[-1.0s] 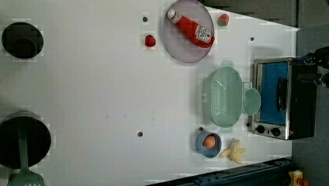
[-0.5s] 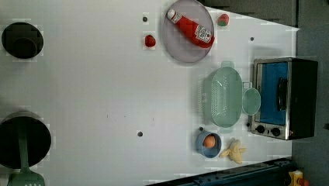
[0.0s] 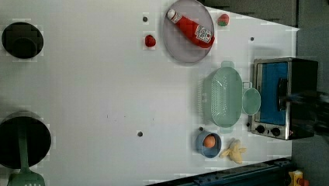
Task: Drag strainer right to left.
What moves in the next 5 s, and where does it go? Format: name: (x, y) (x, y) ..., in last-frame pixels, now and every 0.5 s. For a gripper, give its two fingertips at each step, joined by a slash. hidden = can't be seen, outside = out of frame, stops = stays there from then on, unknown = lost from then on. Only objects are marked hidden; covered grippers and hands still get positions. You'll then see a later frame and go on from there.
green oval strainer: (222, 97) (222, 97) (222, 97) (221, 97) (212, 100) (203, 102) (189, 106) (172, 107) (154, 102) (137, 102) (124, 105)
black robot gripper: (282, 98)/(292, 123) (222, 101)/(230, 121) (216, 90)/(219, 111) (211, 85)/(211, 109) (201, 87)/(201, 112) (190, 89)/(191, 115) (175, 93)/(176, 119) (155, 93)/(157, 120) (135, 86)/(136, 115) (115, 86)/(117, 115) (103, 95)/(106, 123)

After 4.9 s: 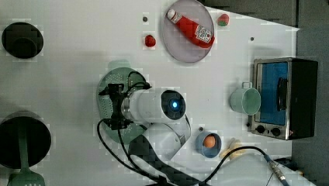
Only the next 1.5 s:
black robot gripper: (99, 94)/(102, 121) (117, 100)/(123, 128) (176, 77)/(188, 106) (301, 61)/(306, 90)

